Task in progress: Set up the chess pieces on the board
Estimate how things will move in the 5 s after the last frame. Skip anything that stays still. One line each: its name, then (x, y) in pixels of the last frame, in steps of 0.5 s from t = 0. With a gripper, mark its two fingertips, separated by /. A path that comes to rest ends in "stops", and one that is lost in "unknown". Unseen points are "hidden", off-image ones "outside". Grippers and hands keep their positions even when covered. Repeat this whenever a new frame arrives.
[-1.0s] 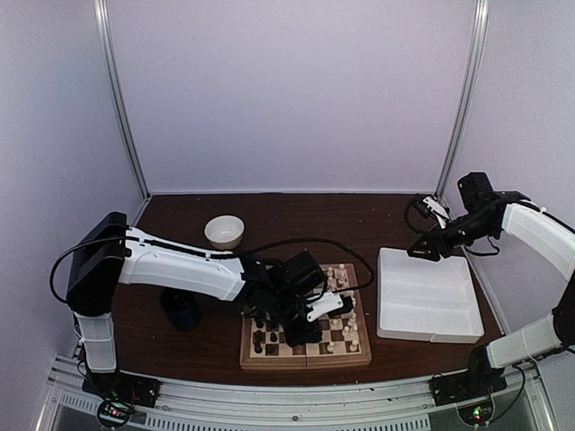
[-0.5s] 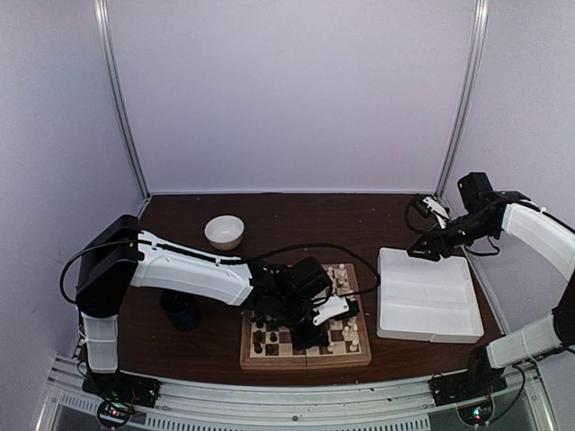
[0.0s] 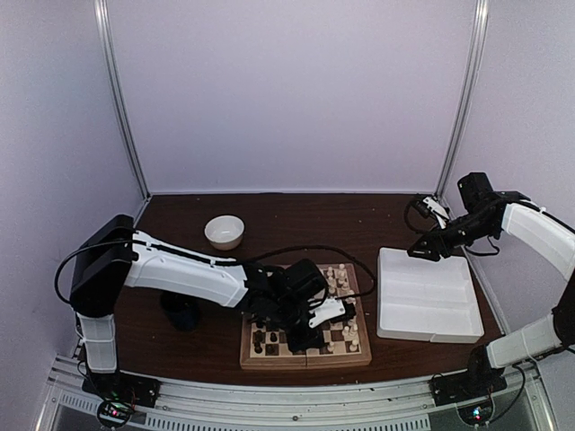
robot's left gripper: (323, 347)/(323, 347) (329, 349)/(329, 349) (333, 346)/(333, 347) (346, 318)/(348, 328) (344, 318)/(346, 328) (344, 325)/(346, 333) (346, 326)/(347, 332) (346, 329)/(346, 332) (341, 331)/(341, 334) (338, 330)/(339, 337) (336, 313)/(337, 324)

